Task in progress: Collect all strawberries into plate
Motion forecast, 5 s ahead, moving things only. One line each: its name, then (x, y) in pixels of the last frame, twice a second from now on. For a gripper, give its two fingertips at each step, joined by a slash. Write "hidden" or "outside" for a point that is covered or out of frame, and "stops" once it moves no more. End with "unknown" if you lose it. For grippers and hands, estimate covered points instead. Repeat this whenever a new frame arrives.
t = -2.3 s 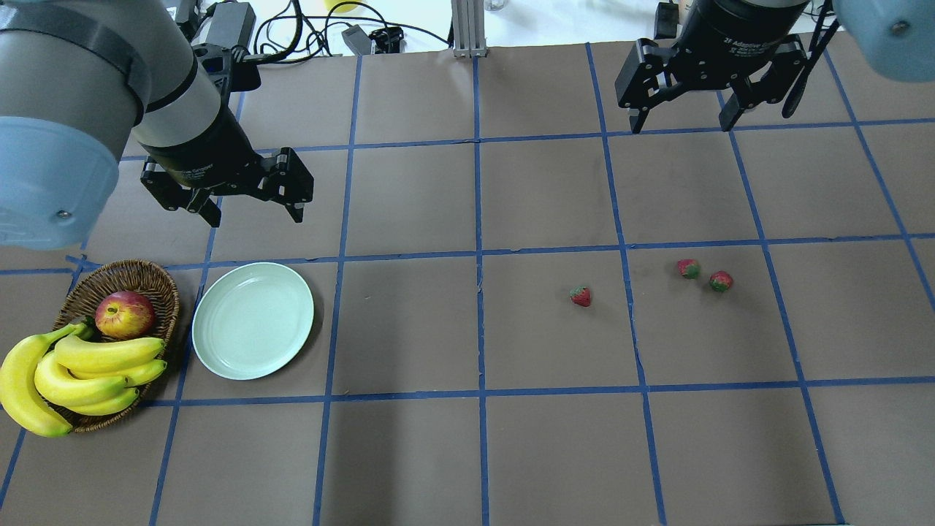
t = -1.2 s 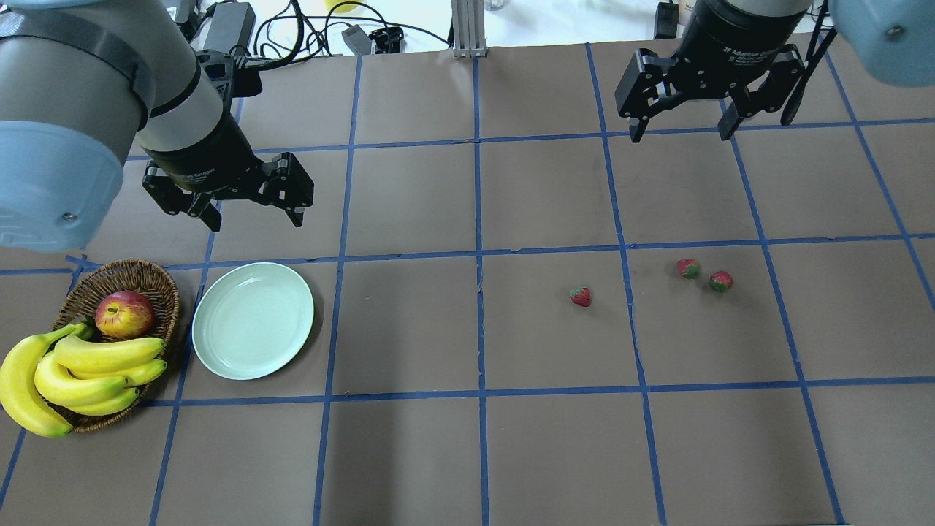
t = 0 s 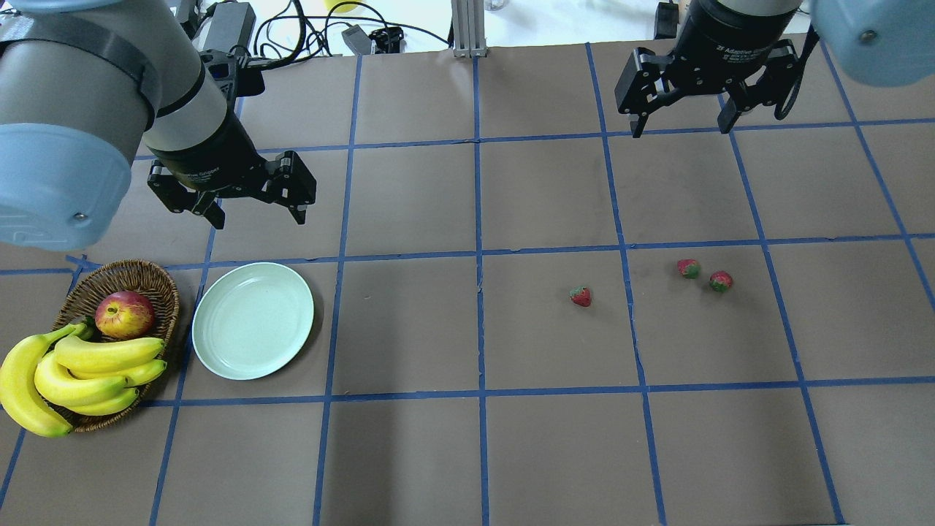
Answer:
robot's right gripper: (636, 131)/(717, 128) (633, 129)/(712, 126) (626, 124)/(702, 121) (625, 119)/(701, 115) (627, 117)/(704, 112) (625, 117)/(702, 113) (625, 117)/(702, 113) (612, 149)/(683, 146) (574, 214)/(631, 212) (557, 254)/(610, 249) (555, 282)/(606, 277)

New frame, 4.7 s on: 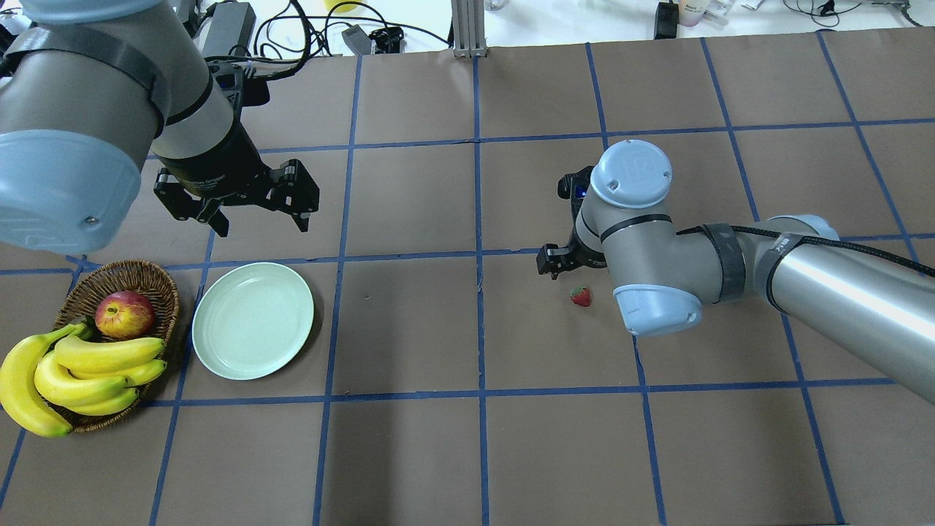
red strawberry: (581, 297) (581, 297) (570, 290) (552, 280) (478, 296) hidden hidden hidden (422, 283) stops
robot's right gripper: (556, 272)/(608, 267) (556, 291)/(605, 286) (567, 297)/(592, 294) (557, 282)/(575, 281) (456, 286)/(476, 289) (429, 313)/(449, 319) (419, 311)/(464, 325) (446, 275)/(499, 287) (602, 225)/(661, 225) (654, 234)/(711, 223) (659, 242)/(713, 227)

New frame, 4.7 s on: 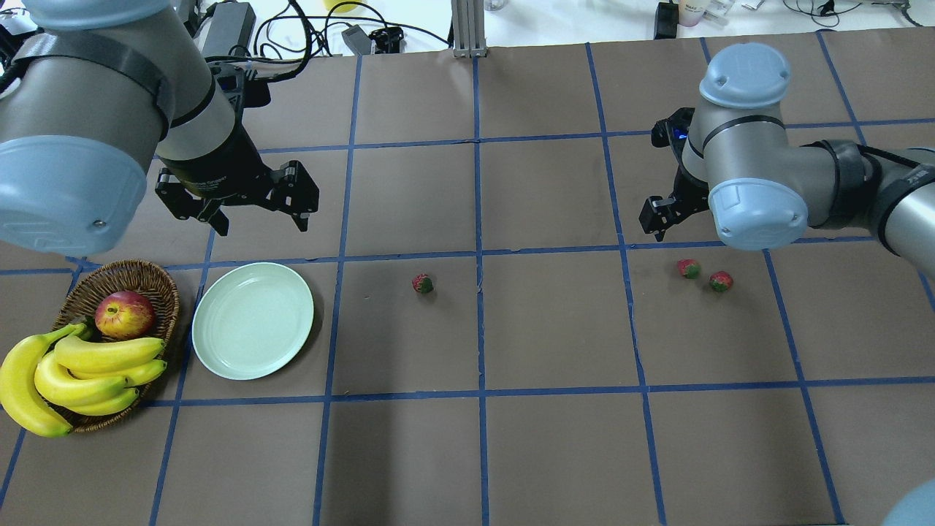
red strawberry: (688, 269) (688, 269) (688, 269) (688, 269) (688, 269) (688, 269) (674, 268) (587, 284) (499, 307) (451, 320) (444, 330)
robot's right gripper: (660, 235)/(715, 221) (656, 250)/(710, 236) (650, 253)/(702, 238) (654, 255)/(702, 241) (662, 263)/(709, 255) (667, 270)/(699, 264) (673, 266)/(690, 263) (578, 279)/(597, 280) (475, 310)/(493, 315) (440, 317)/(457, 322) (435, 310)/(468, 320)

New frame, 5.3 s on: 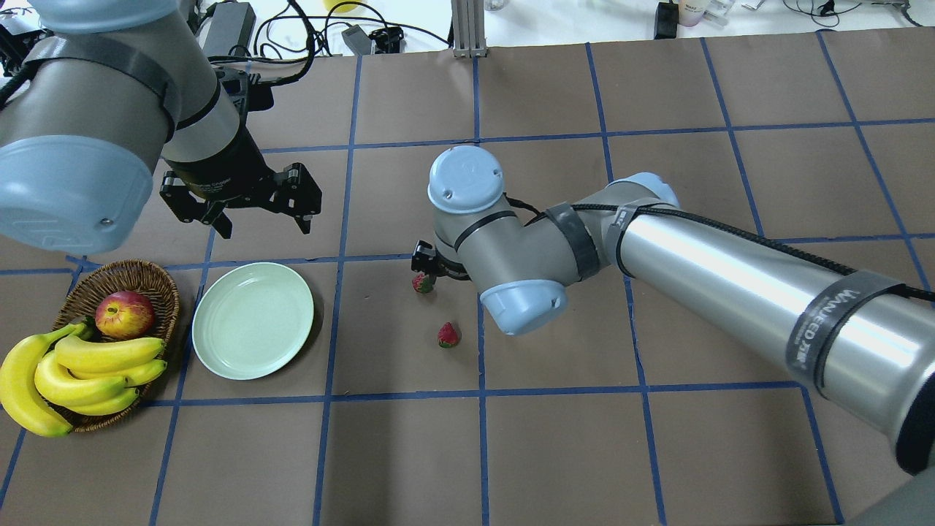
red strawberry: hidden (720, 281) (720, 281) (719, 281) (717, 281) (715, 282) (696, 277) (610, 260) (478, 278) (449, 287) (449, 291)
robot's right gripper: (439, 280)/(490, 294) (577, 233)/(635, 238) (691, 254)/(750, 260) (691, 273)/(747, 281) (688, 267)/(740, 273) (704, 276)/(724, 278) (703, 269)/(723, 270) (597, 252)/(617, 255) (469, 271)/(487, 277) (441, 280)/(458, 287) (435, 269)/(464, 282)

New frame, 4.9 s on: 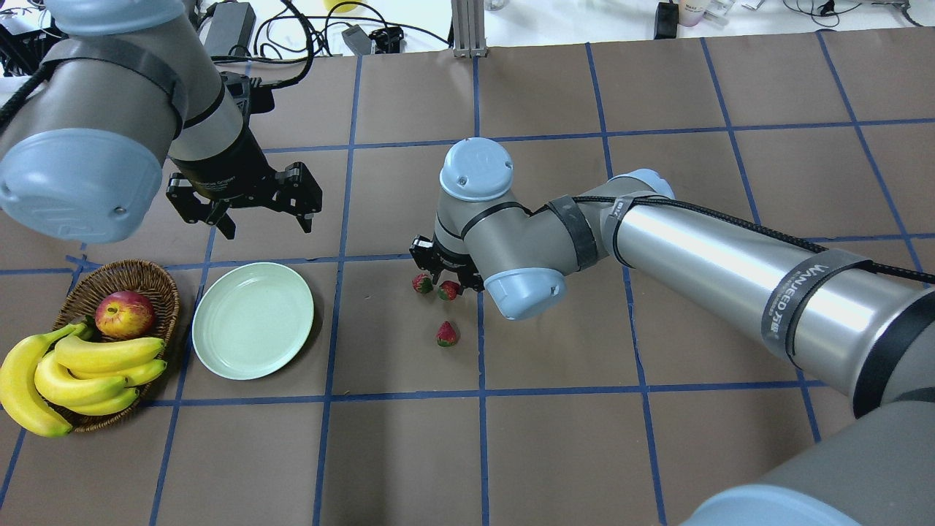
red strawberry: (422, 283) (422, 283) (422, 283) (422, 283) (422, 283) (423, 285) (407, 286) (350, 286) (294, 286) (251, 291) (237, 307)
robot's left gripper: (236, 234)/(306, 227) (242, 233)/(311, 226) (300, 236)/(360, 222) (355, 262)/(406, 241) (389, 280)/(435, 255) (399, 292)/(442, 269) (416, 292)/(435, 281) (395, 266)/(411, 257) (302, 260)/(321, 255) (234, 310)/(252, 306) (216, 327)/(238, 321)
robot's right gripper: (439, 278)/(460, 287) (452, 223)/(505, 240) (602, 164)/(664, 168) (646, 109)/(723, 109) (639, 110)/(720, 106) (637, 120)/(716, 116) stops

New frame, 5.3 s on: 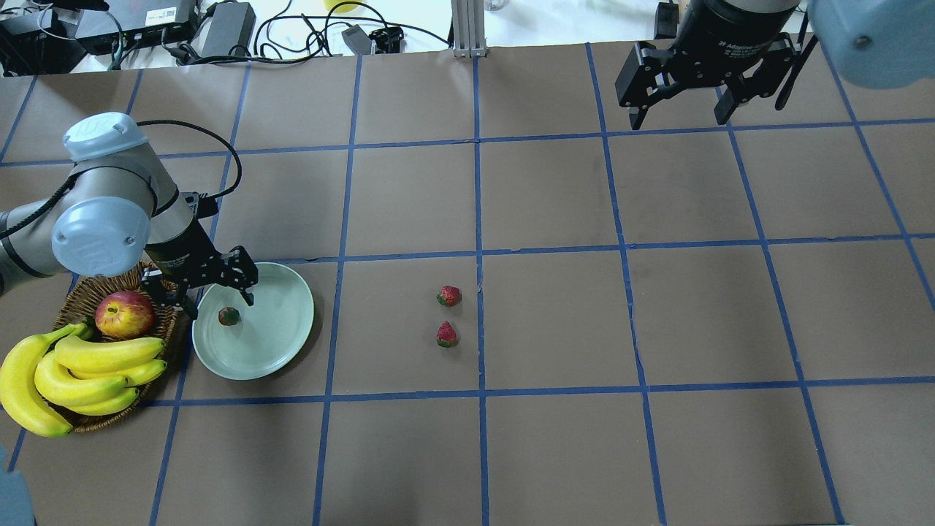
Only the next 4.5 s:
red strawberry: (449, 295) (449, 295) (449, 295) (450, 294) (451, 293) (424, 265) (321, 270) (262, 289) (264, 302) (267, 301)
robot's left gripper: (202, 316)/(250, 303) (287, 274)/(341, 259) (390, 272)/(441, 262) (422, 284)/(471, 279) (443, 293)/(463, 290) (422, 265)/(440, 261) (298, 250)/(317, 246) (244, 298)/(263, 294) (224, 299)/(269, 291) (282, 286)/(336, 274)

